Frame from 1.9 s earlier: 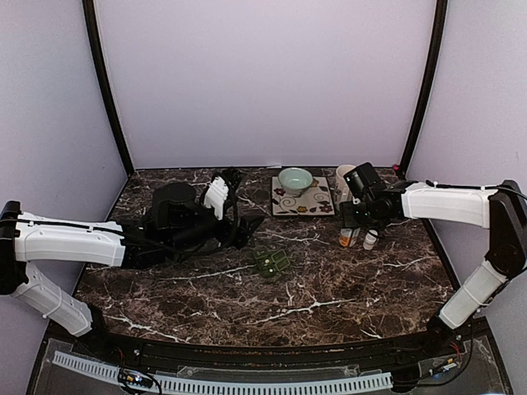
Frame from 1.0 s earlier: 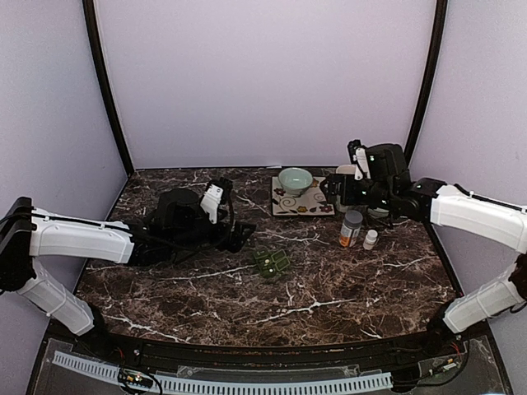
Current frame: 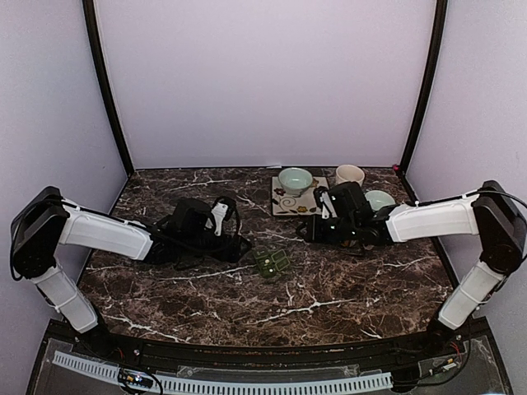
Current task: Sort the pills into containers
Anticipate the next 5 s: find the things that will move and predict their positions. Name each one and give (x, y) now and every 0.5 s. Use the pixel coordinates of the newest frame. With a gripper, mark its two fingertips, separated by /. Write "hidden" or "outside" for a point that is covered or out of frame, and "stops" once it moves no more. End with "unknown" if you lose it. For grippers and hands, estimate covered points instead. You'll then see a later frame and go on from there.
robot's left gripper: (230, 239)/(250, 246) (234, 246)/(253, 253) (232, 254)/(248, 259) (236, 261)/(250, 266) (240, 266)/(254, 271) (241, 266)/(255, 271) stops
robot's right gripper: (297, 231)/(307, 232) (293, 246)/(301, 248) (291, 250)/(299, 252) (291, 253)/(298, 255) (288, 254)/(296, 256) (287, 255)/(295, 257) (287, 256)/(295, 258) (284, 256)/(292, 258) (281, 255)/(289, 256) (279, 258)/(287, 259) (277, 257)/(285, 258)

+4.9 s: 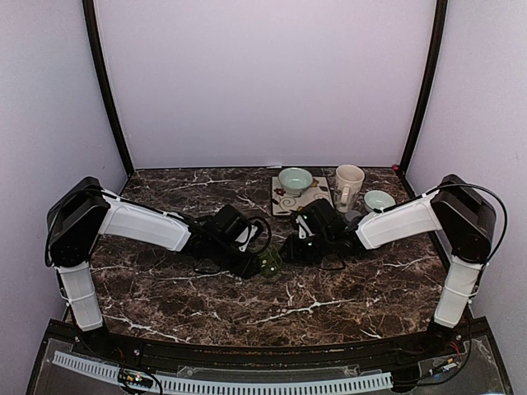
robot's right gripper: (277, 256)/(285, 258) (276, 257)/(284, 258) (274, 257)/(282, 258) (272, 256)/(280, 257) (270, 259)/(278, 259) (268, 258)/(276, 259) (267, 263)/(275, 263) (265, 268)/(275, 267) (265, 269)/(275, 268) (264, 268)/(273, 268) (258, 272)/(274, 271)

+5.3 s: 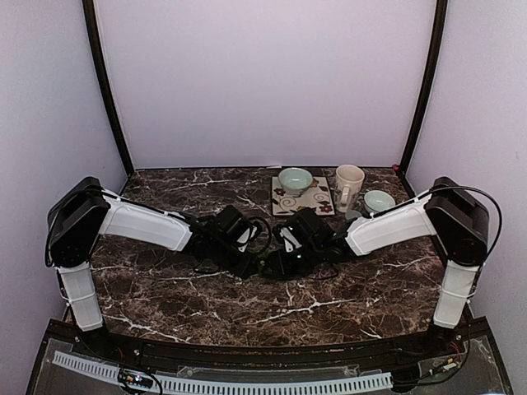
robot's right gripper: (263, 274)/(279, 273) (269, 268)/(283, 269) (274, 255)/(285, 259) (269, 257)/(280, 261) (267, 257)/(278, 260) (264, 257)/(274, 260) (261, 260)/(272, 263) (258, 261)/(270, 263) (257, 261)/(268, 262) stops

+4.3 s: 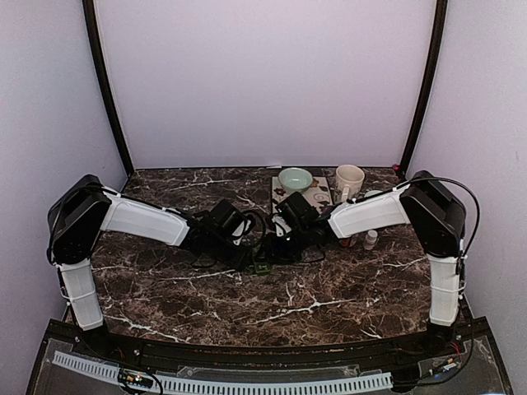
robot's left gripper: (236, 256)/(251, 263) (235, 256)/(250, 263) (234, 254)/(248, 261) (225, 240)/(243, 247) (182, 170)/(212, 176) (187, 169)/(212, 175) (240, 206)/(249, 214) (250, 227)/(255, 232) (252, 234)/(257, 238) (257, 242)/(259, 244) (256, 245)/(257, 247)
robot's right gripper: (256, 260)/(267, 262) (257, 259)/(266, 260) (253, 258)/(270, 260) (262, 243)/(280, 242) (289, 197)/(312, 194) (341, 180)/(366, 179) (318, 229)/(325, 227) (278, 270)/(279, 270) (261, 276)/(262, 276) stops

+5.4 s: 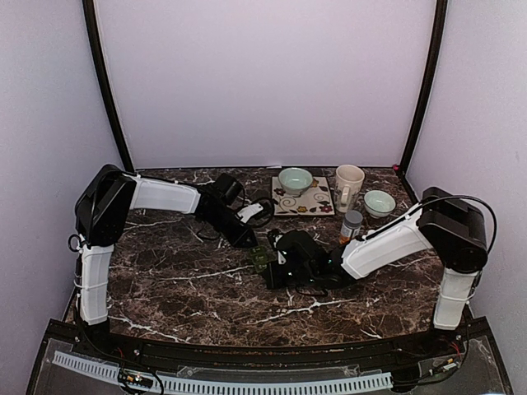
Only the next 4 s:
robot's left gripper: (255, 245)/(256, 247) (253, 245)/(254, 246) (252, 244)/(253, 246) (250, 242)/(252, 244) (250, 242)/(252, 243) (248, 240)/(249, 241) (215, 186)/(222, 189) (148, 175)/(176, 177) (138, 180)/(172, 184)
robot's right gripper: (264, 273)/(264, 273) (269, 269)/(269, 269) (272, 265)/(272, 265) (276, 260)/(276, 260) (277, 249)/(277, 249) (276, 244)/(276, 244) (284, 211)/(290, 211) (360, 166)/(384, 170) (408, 190)/(439, 203)

